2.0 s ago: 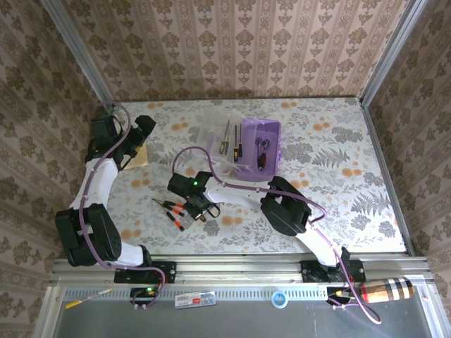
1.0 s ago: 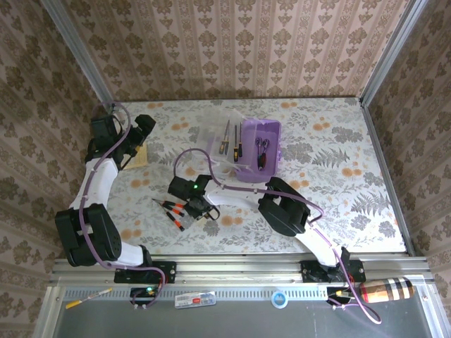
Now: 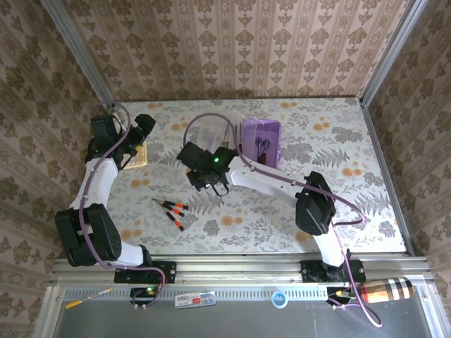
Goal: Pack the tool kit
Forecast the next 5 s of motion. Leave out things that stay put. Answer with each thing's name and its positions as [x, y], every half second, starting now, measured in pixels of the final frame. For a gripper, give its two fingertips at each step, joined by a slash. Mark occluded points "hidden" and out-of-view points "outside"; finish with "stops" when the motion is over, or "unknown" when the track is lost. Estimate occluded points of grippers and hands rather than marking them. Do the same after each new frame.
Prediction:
purple toolbox with clear lid: [240, 148] [240, 148] [240, 148] [240, 148] [243, 148] [248, 147] [254, 147] stops
black and yellow screwdriver: [196, 177] [231, 146] [245, 139] [244, 143] hidden hidden hidden [258, 144] stops
robot's left gripper: [142, 140]/[154, 122] [163, 142]/[176, 126] [186, 149]/[201, 137] [186, 151]/[201, 139] [186, 150]/[202, 138] [205, 156]/[222, 146] [221, 163]/[240, 158] [151, 162]/[171, 150] [135, 211]/[150, 190] [127, 210]/[138, 187] [128, 206]/[139, 182]
robot's right gripper: [200, 178]/[204, 176] [227, 143]/[231, 142] [245, 136]/[249, 137] [244, 145]/[249, 146] [244, 143]/[252, 145] [270, 145]/[281, 148] [278, 147]/[291, 151] [219, 171]/[225, 168] [183, 203]/[189, 198] [176, 233]/[182, 228] [176, 230]/[181, 225]

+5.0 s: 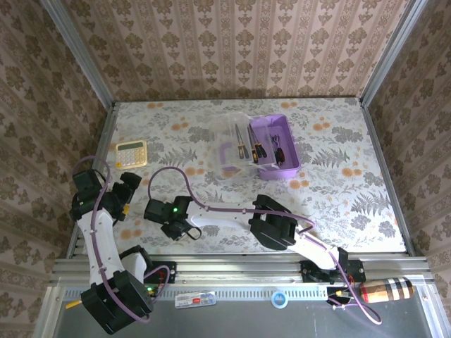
robot's left gripper: [129, 205]/[139, 182] [130, 202]/[139, 179] [130, 201]/[140, 178] [130, 199]/[139, 176] [130, 198]/[139, 175] [140, 191]/[149, 171] [173, 196]/[187, 180] [171, 197]/[184, 180] [170, 199]/[184, 183] [157, 194]/[172, 177] [139, 214]/[152, 191]
robot's right gripper: [177, 231]/[183, 226] [180, 230]/[184, 226] [181, 229]/[183, 227] [179, 225]/[181, 224] [185, 213]/[187, 212] [222, 160]/[224, 159] [245, 149]/[247, 149] [240, 152]/[243, 152] [236, 152]/[243, 151] [237, 143]/[246, 142] [183, 179]/[192, 174]

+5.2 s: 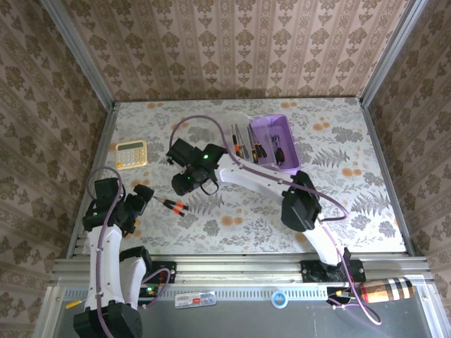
orange and black screwdriver: [173, 204] [173, 204] [173, 202] [173, 201] [175, 199] [179, 198] [182, 196] [182, 195] [182, 195] hidden hidden
robot's left gripper: [138, 219]/[150, 195] [145, 218]/[157, 196] [145, 217]/[157, 195] [144, 215]/[155, 193] [143, 215]/[154, 193] [143, 214]/[154, 192] [145, 216]/[155, 194] [146, 226]/[160, 208] [139, 219]/[153, 200] [138, 216]/[149, 195] [138, 214]/[149, 192]
robot's right gripper: [180, 188]/[189, 182] [184, 203]/[192, 196] [185, 207]/[193, 200] [187, 205]/[192, 201] [189, 203]/[192, 201] [198, 206]/[201, 204] [202, 204]/[206, 203] [198, 200]/[205, 197] [175, 194]/[186, 183] [185, 201]/[193, 191] [195, 194]/[197, 192]

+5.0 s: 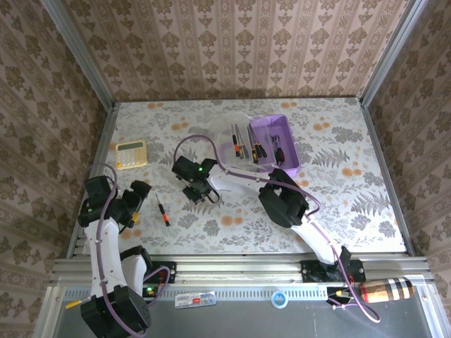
robot's left gripper: [138, 213]/[149, 191] [142, 206]/[151, 185] [145, 198]/[156, 178] [144, 198]/[155, 178] [141, 196]/[154, 176] [118, 199]/[135, 177] [115, 210]/[132, 187] [117, 220]/[129, 194] [123, 215]/[134, 190] [129, 207]/[138, 183] [144, 197]/[153, 176]
robot's right gripper: [197, 194]/[199, 193] [201, 164]/[204, 163] [239, 141]/[241, 140] [237, 145]/[242, 144] [235, 143]/[244, 141] [210, 163]/[222, 159] [182, 200]/[194, 193] [162, 217]/[176, 208] [174, 212]/[179, 209] [188, 207]/[190, 206] [207, 171]/[210, 170]

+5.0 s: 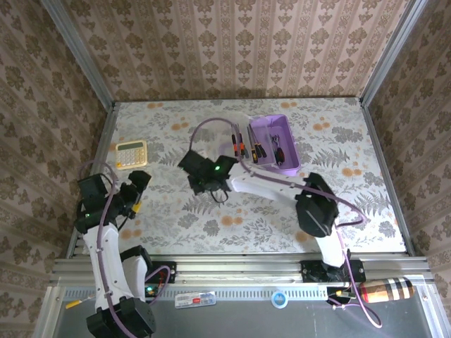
robot's left gripper: [141, 200]/[150, 179] [162, 192]/[175, 174] [169, 193]/[184, 176] [169, 191]/[184, 175] [175, 178]/[190, 164] [179, 166]/[194, 155] [191, 166]/[203, 158] [193, 168]/[206, 161] [197, 170]/[204, 167] [203, 169]/[207, 167] [204, 167]/[205, 167]
robot's right gripper: [200, 182]/[203, 181] [236, 143]/[238, 143] [245, 142]/[248, 142] [244, 143]/[250, 142] [276, 129]/[291, 131] [285, 143]/[299, 147] [288, 146]/[296, 148] [282, 164]/[288, 166] [286, 156]/[295, 159] [294, 161]/[300, 164] [300, 158]/[304, 160]

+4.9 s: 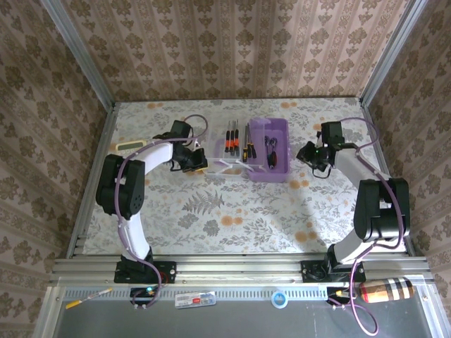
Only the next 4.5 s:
purple toolbox with clear lid: [248, 149] [246, 150] [243, 150] [241, 151] [247, 152] [254, 153] [254, 153] [249, 157] [244, 160] [240, 163]
orange and black screwdriver: [228, 138] [230, 139] [233, 140] [235, 141] [245, 142] hidden hidden hidden hidden hidden
orange and black screwdriver: [232, 139] [235, 139] [238, 139] [240, 139] [250, 141] hidden hidden hidden hidden hidden
orange and black screwdriver: [237, 137] [239, 138] [242, 138] [245, 139] [254, 140] hidden hidden hidden hidden hidden
robot's left gripper: [205, 167]/[206, 167] [198, 166]/[199, 165] [193, 160]/[194, 160] [201, 154]/[202, 155] [222, 149]/[223, 149] [255, 157]/[256, 157] [242, 152]/[257, 157] [231, 135]/[255, 141] [231, 142]/[254, 148] [221, 157]/[237, 159]
robot's right gripper: [300, 157]/[304, 160] [292, 166]/[295, 169] [278, 165]/[281, 167] [275, 166]/[278, 168] [275, 166]/[278, 168] [275, 166]/[278, 168] [275, 166]/[279, 169] [281, 155]/[292, 163] [283, 155]/[296, 164] [286, 157]/[298, 165]

